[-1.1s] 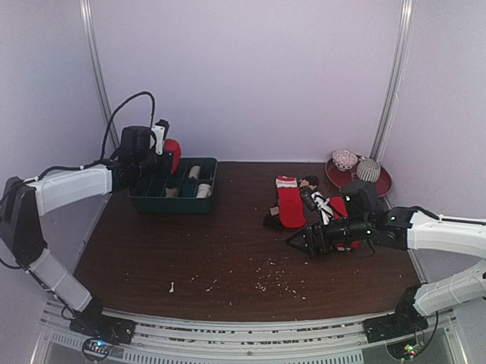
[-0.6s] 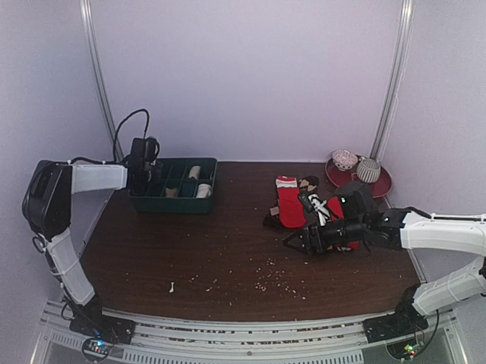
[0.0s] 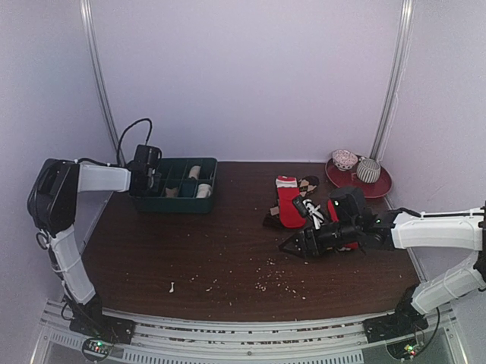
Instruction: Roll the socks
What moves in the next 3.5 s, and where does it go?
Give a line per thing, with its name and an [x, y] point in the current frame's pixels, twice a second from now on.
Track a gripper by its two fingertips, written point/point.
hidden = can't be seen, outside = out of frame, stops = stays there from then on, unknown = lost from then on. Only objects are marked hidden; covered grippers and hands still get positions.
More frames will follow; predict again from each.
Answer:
left gripper: [157, 193]/[150, 193] [160, 195]/[153, 195] [162, 194]/[154, 194] [163, 195]/[156, 195] [165, 194]/[157, 194] [162, 193]/[155, 193] [165, 192]/[156, 192] [164, 175]/[155, 178]

